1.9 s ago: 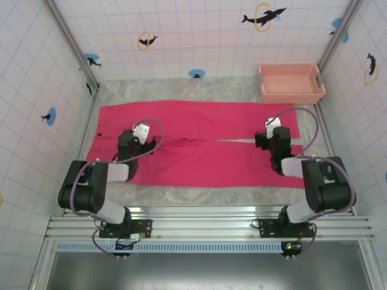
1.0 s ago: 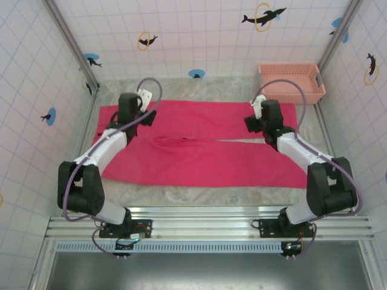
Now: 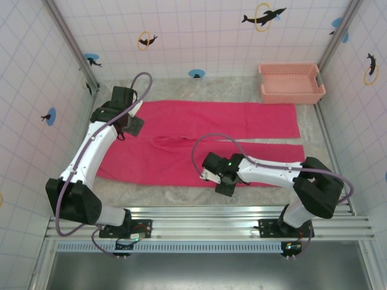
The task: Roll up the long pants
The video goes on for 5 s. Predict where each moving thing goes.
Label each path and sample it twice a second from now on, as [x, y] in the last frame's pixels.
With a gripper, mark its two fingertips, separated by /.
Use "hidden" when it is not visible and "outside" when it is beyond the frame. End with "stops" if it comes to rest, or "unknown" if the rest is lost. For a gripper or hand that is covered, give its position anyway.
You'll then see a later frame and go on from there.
pink-red long pants: [197, 144] [197, 144] [197, 143] [197, 141] [197, 137] [198, 137] [198, 136] [198, 135] [199, 134] [202, 129] [204, 127]
robot's left gripper: [114, 114]/[135, 125] [114, 114]/[135, 126] [115, 117]/[136, 128] [116, 119]/[137, 130] [123, 134]/[143, 146] [137, 146]/[153, 160] [141, 147]/[156, 161] [148, 155]/[158, 165] [151, 157]/[151, 157] [146, 118]/[147, 118] [153, 101]/[153, 102]
robot's right gripper: [223, 190]/[227, 176] [220, 191]/[222, 183] [221, 182]/[222, 181] [216, 165]/[216, 164] [222, 137]/[222, 137] [217, 132]/[218, 131] [219, 126]/[219, 126] [220, 125]/[220, 124] [222, 124]/[222, 124] [227, 113]/[227, 113] [229, 106]/[229, 106]

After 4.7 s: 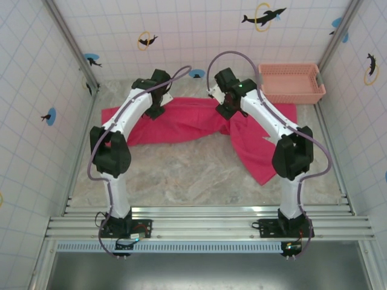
pink-red long pants: [204, 127] [204, 126] [204, 125] [203, 125] [202, 125] [201, 125] [200, 124] [199, 122] [199, 120] stops
robot's left gripper: [148, 111]/[148, 112] [155, 98]/[155, 98] [151, 98]/[155, 104] [143, 88]/[154, 104] [133, 99]/[147, 115] [138, 97]/[152, 112] [135, 100]/[150, 115] [136, 104]/[152, 118] [137, 109]/[153, 123] [132, 119]/[146, 133] [127, 135]/[138, 147]
robot's right gripper: [227, 110]/[228, 110] [229, 103]/[229, 103] [225, 103]/[235, 95] [241, 104]/[257, 94] [235, 164]/[249, 155] [234, 168]/[245, 162] [246, 159]/[246, 159] [279, 115]/[280, 115] [283, 95]/[283, 95] [287, 88]/[301, 86] [286, 93]/[300, 91]

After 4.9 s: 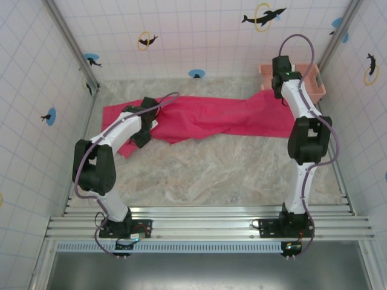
pink-red long pants: [201, 118] [201, 118] [201, 117] [201, 117] [200, 116] [200, 117] [200, 117] [200, 117] [199, 121] [198, 138] [198, 140]
robot's left gripper: [127, 131]/[138, 143] [132, 145]/[139, 152] [130, 148]/[130, 148] [124, 119]/[124, 119] [112, 102]/[112, 102] [102, 106]/[110, 111] [101, 112]/[121, 118] [111, 121]/[130, 126] [104, 129]/[123, 135] [97, 146]/[117, 151] [98, 124]/[120, 129]
robot's right gripper: [286, 93]/[300, 91] [283, 95]/[297, 94] [272, 97]/[286, 95] [259, 113]/[272, 109] [265, 123]/[279, 120] [286, 124]/[302, 125] [269, 126]/[284, 126] [264, 125]/[278, 124] [265, 130]/[279, 129] [268, 146]/[282, 145] [281, 132]/[298, 134]

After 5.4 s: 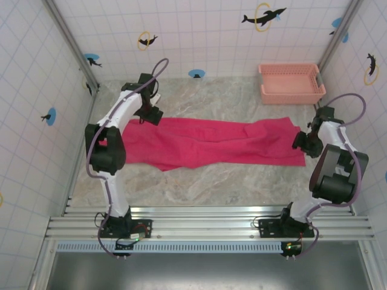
robot's left gripper: [137, 114]/[155, 122] [144, 126]/[161, 133] [144, 126]/[161, 133] [144, 127]/[161, 134] [145, 127]/[162, 134] [144, 126]/[160, 134] [145, 120]/[162, 128] [149, 122]/[165, 128] [149, 127]/[166, 132] stops
robot's right gripper: [293, 147]/[305, 153] [292, 152]/[301, 157] [296, 150]/[302, 154] [301, 150]/[302, 151] [311, 144]/[311, 144] [297, 149]/[308, 155] [231, 116]/[240, 114] [197, 122]/[204, 117] [199, 129]/[204, 125] [202, 131]/[203, 130] [203, 130]/[203, 130]

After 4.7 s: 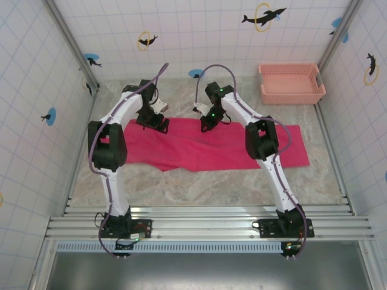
pink-red long pants: [198, 144] [198, 143] [198, 142] [198, 141] [198, 141] [198, 141] [198, 137] [198, 133] stops
robot's left gripper: [150, 127]/[166, 133] [150, 127]/[166, 133] [149, 127]/[166, 133] [149, 128]/[166, 134] [149, 128]/[166, 134] [149, 130]/[166, 135] [149, 130]/[165, 135] [149, 130]/[165, 136] [152, 131]/[168, 136] [186, 125]/[202, 131] [185, 124]/[201, 129]
robot's right gripper: [202, 131]/[203, 131] [203, 126]/[203, 126] [203, 122]/[205, 122] [203, 123]/[208, 120] [205, 124]/[205, 124] [205, 123]/[205, 123] [205, 111]/[206, 110] [205, 104]/[208, 102] [224, 111]/[235, 108] [277, 126]/[292, 129] [292, 151]/[306, 158]

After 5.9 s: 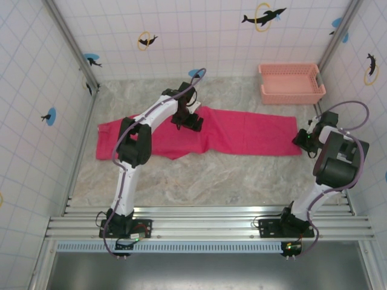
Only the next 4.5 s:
pink-red long pants: [198, 134] [195, 134] [193, 135] [199, 130] [204, 132] [209, 134] [211, 134] [203, 133] [193, 135] [181, 137]
robot's left gripper: [183, 125]/[199, 130] [183, 125]/[199, 132] [182, 127]/[198, 134] [179, 127]/[195, 134] [188, 129]/[203, 135] [220, 144]/[235, 148] [231, 142]/[246, 143] [174, 99]/[189, 94] [123, 133]/[140, 125] [113, 138]/[128, 127]
robot's right gripper: [292, 141]/[298, 145] [288, 148]/[290, 149] [280, 148]/[281, 149] [302, 115]/[304, 116] [315, 107]/[317, 107] [316, 99]/[318, 100] [315, 88]/[317, 89] [269, 80]/[271, 80] [201, 85]/[203, 84] [165, 106]/[166, 105]

